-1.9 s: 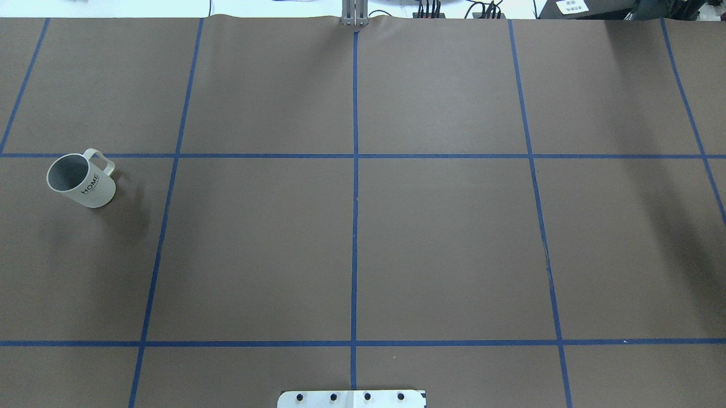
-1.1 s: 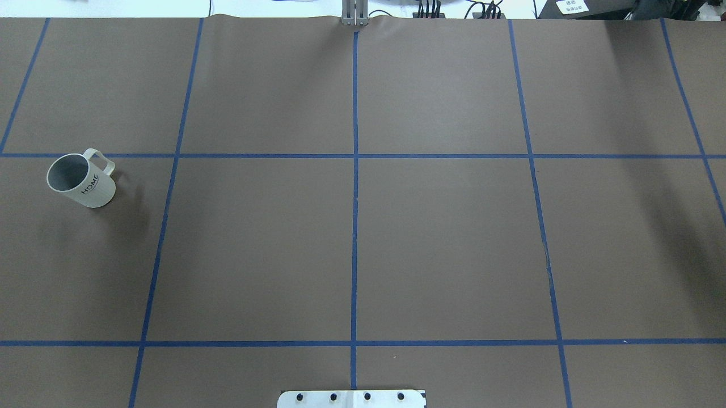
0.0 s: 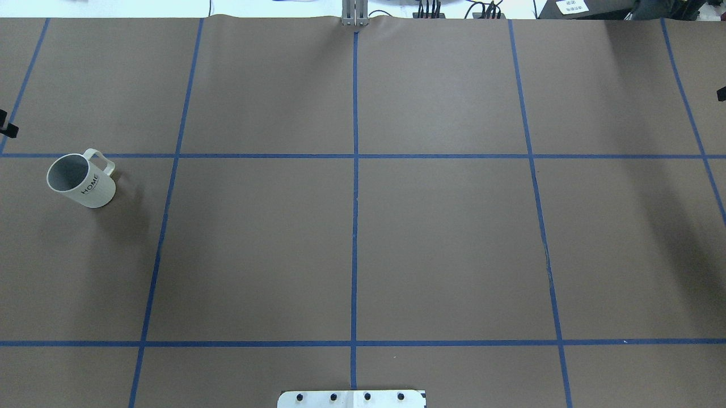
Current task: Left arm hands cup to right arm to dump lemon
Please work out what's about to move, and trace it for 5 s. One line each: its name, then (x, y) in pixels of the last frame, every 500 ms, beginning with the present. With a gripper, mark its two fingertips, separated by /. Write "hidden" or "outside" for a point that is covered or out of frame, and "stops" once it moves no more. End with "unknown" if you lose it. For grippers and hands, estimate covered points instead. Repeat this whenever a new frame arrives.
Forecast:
white HOME mug: (83, 179) (83, 179) (83, 179) (85, 180) (113, 158) (179, 129) (242, 111) (289, 101) (337, 90) (360, 95) (372, 103)
robot's left gripper: outside/(15, 130) (13, 152)/(53, 154) (29, 172)/(69, 175) (48, 181)/(70, 182) (84, 166)/(86, 166) (148, 125)/(151, 125) (248, 114)/(250, 113) (293, 101)/(295, 100) (327, 99)/(328, 98) (351, 108)/(353, 106) (358, 115)/(360, 113)
robot's right gripper: (719, 98)/outside (687, 115)/(725, 115) (676, 121)/(713, 121) (669, 124)/(706, 123) (639, 115)/(676, 116) (564, 105)/(603, 109) (470, 120)/(512, 126) (396, 143)/(441, 145) (369, 159)/(417, 152) (358, 164)/(407, 152) (356, 161)/(406, 150)

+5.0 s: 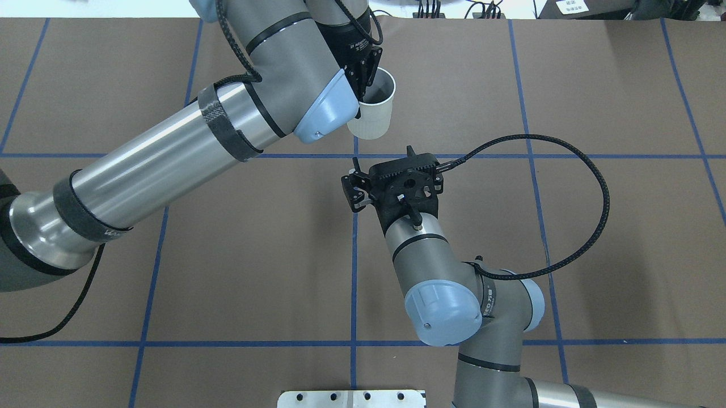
white HOME mug: (372, 103) (381, 123) (380, 130) (380, 136) (382, 139) (384, 140) (387, 143) (396, 139) (468, 128) (590, 112) (710, 136)
robot's left gripper: (359, 116)/(360, 114) (368, 135)/(369, 134) (367, 142)/(369, 140) (363, 150)/(365, 149) (366, 156)/(368, 154) (368, 158)/(370, 157) (362, 163)/(378, 148) (331, 115)/(372, 76) (294, 95)/(336, 58) (271, 102)/(313, 69) (264, 99)/(306, 67)
robot's right gripper: (356, 161)/(406, 150) (355, 160)/(405, 150) (357, 160)/(406, 150) (357, 160)/(406, 150) (355, 158)/(405, 149) (358, 158)/(403, 149) (360, 159)/(404, 151) (369, 160)/(413, 151) (433, 146)/(474, 140) (564, 120)/(603, 116) (698, 150)/outside

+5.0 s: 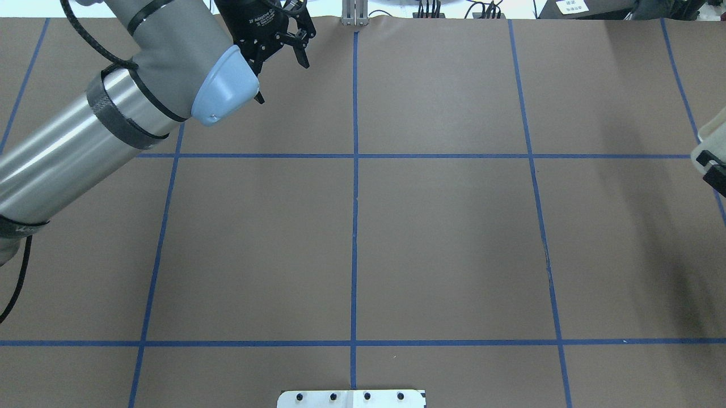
white HOME mug: (719, 138) hidden hidden hidden hidden hidden hidden hidden hidden hidden (704, 104)
robot's left gripper: (264, 99)/(306, 67) (262, 98)/(303, 67) (262, 98)/(303, 67) (262, 97)/(303, 66) (264, 98)/(305, 67) (264, 99)/(305, 68) (263, 97)/(304, 66) (260, 89)/(301, 58) stops
robot's right gripper: (706, 154)/outside outside outside outside outside outside outside outside outside outside outside/(718, 118)

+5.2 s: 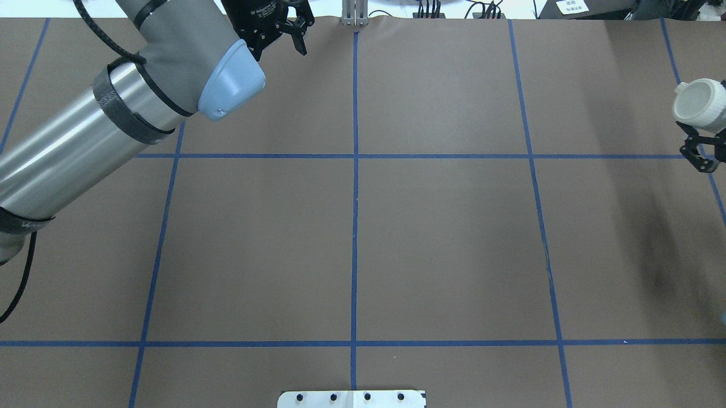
white HOME mug: (704, 104) (594, 93) (493, 100) (438, 119) (409, 127) (402, 126) (398, 124) (400, 124) (402, 122) stops
robot's left gripper: (262, 84)/(303, 53) (270, 83)/(312, 52) (292, 79)/(334, 48) (322, 78)/(365, 48) (347, 91)/(387, 65) (362, 122)/(398, 101) (367, 128)/(399, 110) (370, 132)/(398, 115) (375, 134)/(399, 120) (378, 133)/(397, 122) (386, 129)/(390, 127)
robot's right gripper: (722, 82)/(682, 117) (581, 74)/(572, 109) (463, 99)/(485, 122) (408, 133)/(445, 135) (385, 145)/(425, 138) (377, 143)/(417, 135) (371, 138)/(412, 133) (372, 138)/(412, 133) (375, 134)/(416, 128) stops

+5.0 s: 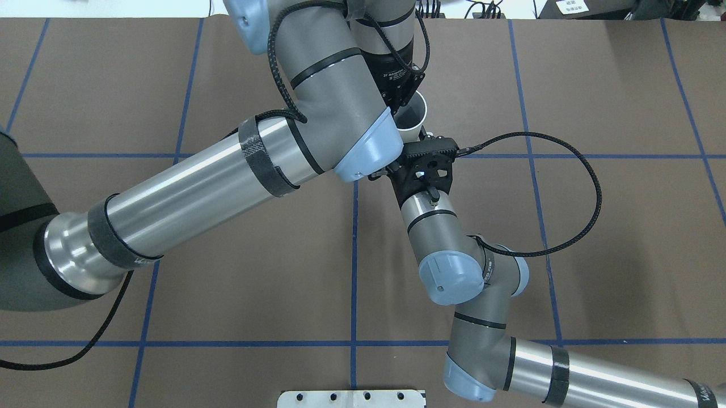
white HOME mug: (404, 118) (408, 118) (406, 105) (400, 86) (306, 113) (179, 162) (116, 186) (57, 211) (52, 232) (58, 236) (56, 238)
robot's left gripper: (386, 129)/(389, 127) (388, 128)/(390, 126) (391, 124)/(393, 122) (379, 93)/(381, 92) (280, 120)/(283, 119) (151, 161)/(153, 161) (72, 172)/(74, 173) (21, 200)/(23, 200) (20, 222)/(21, 222) (23, 223)/(27, 224) outside/(11, 191)
robot's right gripper: (375, 130)/(416, 126) (378, 133)/(420, 128) (376, 146)/(421, 140) (385, 153)/(428, 147) (421, 145)/(463, 140) (454, 122)/(494, 116) (508, 109)/(545, 103) (547, 108)/(584, 103) (569, 100)/(605, 96) (578, 98)/(613, 94) (620, 97)/(656, 93)

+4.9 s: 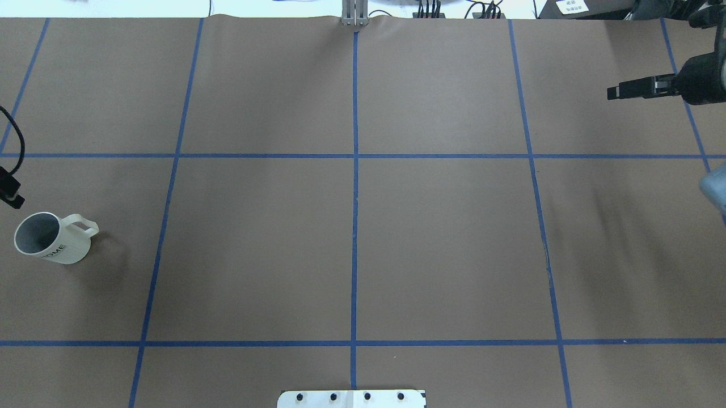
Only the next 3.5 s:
robot's left gripper: outside/(19, 200) outside outside outside outside outside outside outside
robot's right gripper: (610, 95)/(646, 92) (656, 117)/(693, 108) (702, 124)/outside outside outside outside outside outside

